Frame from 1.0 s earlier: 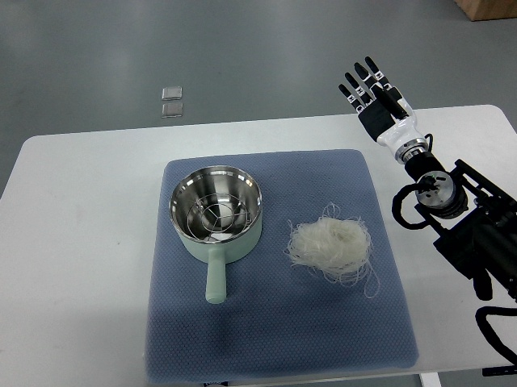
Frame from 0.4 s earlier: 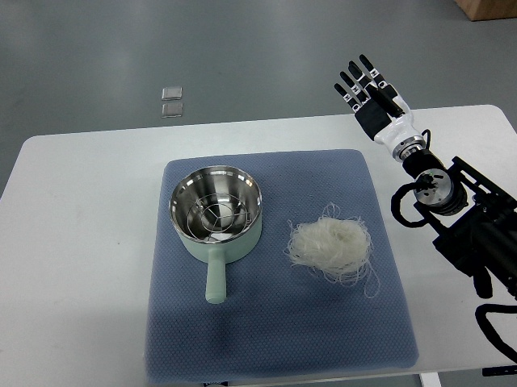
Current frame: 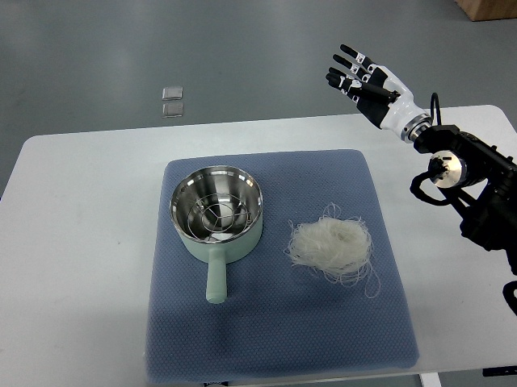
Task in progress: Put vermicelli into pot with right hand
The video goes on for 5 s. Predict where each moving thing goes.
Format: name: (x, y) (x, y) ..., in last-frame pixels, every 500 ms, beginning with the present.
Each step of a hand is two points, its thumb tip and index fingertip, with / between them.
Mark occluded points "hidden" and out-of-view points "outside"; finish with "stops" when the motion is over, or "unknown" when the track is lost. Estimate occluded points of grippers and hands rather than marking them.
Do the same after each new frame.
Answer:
white vermicelli bundle: (330, 246) (330, 246) (330, 246) (330, 246) (330, 246) (333, 249) (335, 215) (345, 134) (298, 130) (217, 171) (226, 179)
five-fingered robot hand: (330, 78)/(343, 48) (350, 157)/(314, 113) (358, 199)/(305, 166) (353, 223)/(303, 189) (347, 247)/(301, 212) (341, 263)/(307, 230) (336, 222)/(313, 194) (350, 140)/(316, 110) (300, 137)/(265, 108) (217, 178)/(184, 148) (224, 184)/(196, 156)

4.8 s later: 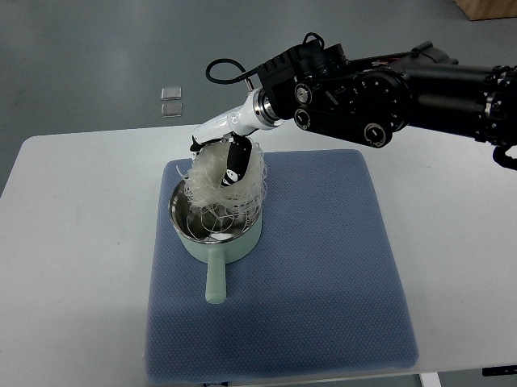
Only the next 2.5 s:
white vermicelli bundle: (225, 178) (227, 180) (226, 190) (219, 196) stops
five-fingered robot hand: (224, 184)/(194, 156) (225, 185)/(199, 156) (224, 197)/(200, 168) (174, 161)/(138, 105) (248, 118)/(224, 64) (374, 78)/(372, 42)

